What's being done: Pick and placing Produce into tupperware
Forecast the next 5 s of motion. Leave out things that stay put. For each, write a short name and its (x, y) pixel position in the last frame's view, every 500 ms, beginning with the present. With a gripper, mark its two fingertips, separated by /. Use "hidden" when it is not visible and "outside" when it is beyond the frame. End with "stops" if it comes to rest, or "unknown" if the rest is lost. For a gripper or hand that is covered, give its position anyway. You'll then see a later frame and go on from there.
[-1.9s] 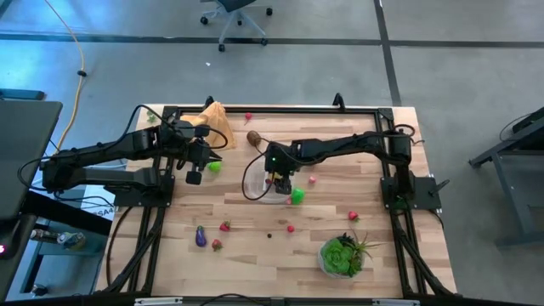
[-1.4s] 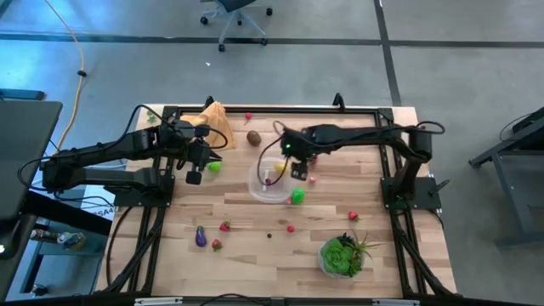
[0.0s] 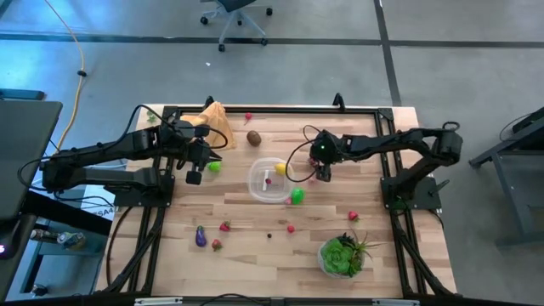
red strawberry: (313, 161) (312, 161) (312, 161) (308, 162) (290, 167) (280, 173) (280, 180) stops
robot's right gripper: (313, 168)/(315, 156) (311, 169)/(313, 159) (312, 168)/(313, 162) (307, 160)/(309, 154) (284, 162)/(285, 155) (277, 182)/(277, 176) (279, 186)/(279, 179) (279, 187)/(279, 178) (281, 183)/(282, 173) (302, 176)/(303, 168) (312, 182)/(314, 173)

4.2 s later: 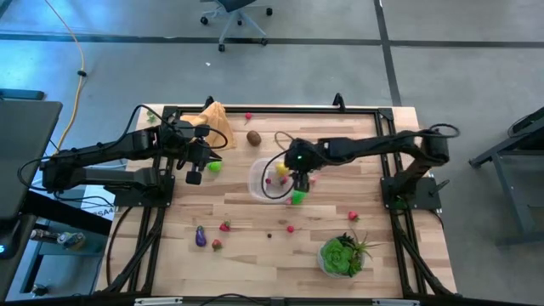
small pink fruit: (312, 179) (312, 179) (312, 179) (312, 179) (312, 179) (312, 179) (302, 172) (282, 170) (273, 175) (272, 178) (273, 179)
robot's right gripper: (290, 175)/(290, 166) (307, 179)/(309, 170) (313, 182)/(316, 172) (312, 184)/(315, 174) (311, 183)/(314, 176) (312, 182)/(313, 177) (302, 174)/(303, 169) (277, 173)/(278, 167) (275, 182)/(275, 177) stops

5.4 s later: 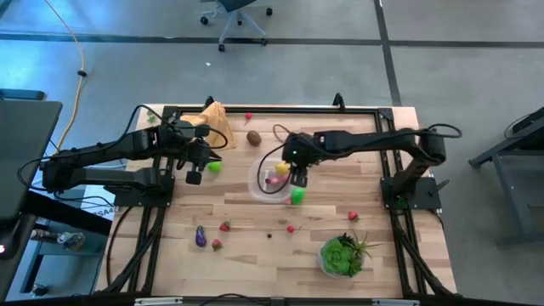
robot's right gripper: (291, 170)/(292, 161) (304, 189)/(308, 181) (297, 196)/(300, 185) (301, 199)/(304, 188) (298, 199)/(301, 187) (297, 196)/(300, 184) (296, 196)/(301, 184) (296, 200)/(301, 188) stops

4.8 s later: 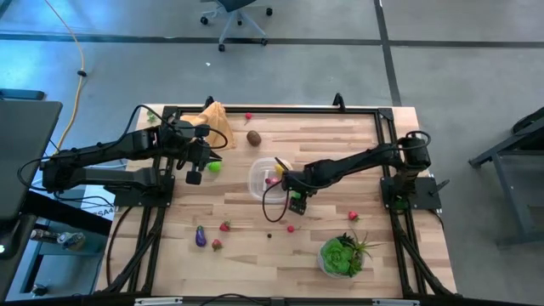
green bell pepper: (298, 196) (298, 196) (300, 196) (300, 196) (301, 196) hidden (282, 168) (279, 170) (275, 172) stops
robot's right gripper: (295, 203)/(300, 189) (297, 201)/(307, 190) (296, 200)/(309, 192) (297, 200)/(307, 195) (297, 199)/(306, 194) (297, 196)/(306, 190) (281, 180)/(288, 173) (273, 171)/(278, 163) (272, 178)/(276, 169) (271, 180)/(276, 168) (274, 183)/(278, 170)

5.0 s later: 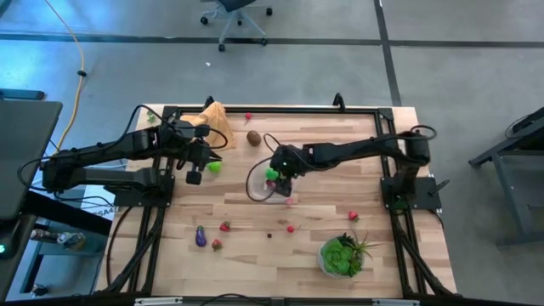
small pink fruit: (289, 201) (289, 201) (289, 201) (289, 201) (289, 201) (289, 201) (289, 202) (288, 206) (282, 201) (269, 182) hidden
robot's right gripper: (274, 183)/(278, 170) (288, 200)/(293, 186) (291, 210)/(298, 197) (291, 210)/(297, 198) (287, 209)/(292, 197) (285, 208)/(289, 199) (286, 206)/(289, 201) (287, 209)/(288, 205) (281, 203)/(282, 198) (279, 181)/(281, 177) (281, 181)/(283, 177)

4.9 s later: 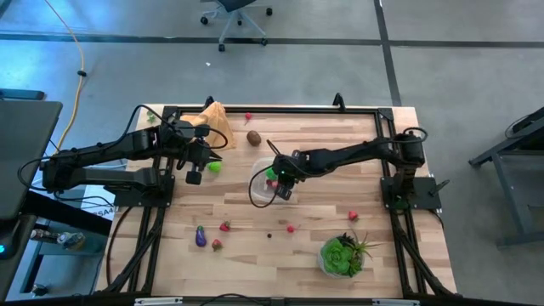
robot's right gripper: (280, 180)/(282, 176) (280, 182)/(283, 176) (279, 183)/(283, 174) (283, 209)/(283, 198) (284, 224)/(284, 213) (289, 237)/(288, 227) (291, 235)/(290, 225) (291, 235)/(290, 226) (292, 233)/(291, 225) (292, 230)/(291, 224) (283, 214)/(282, 208)

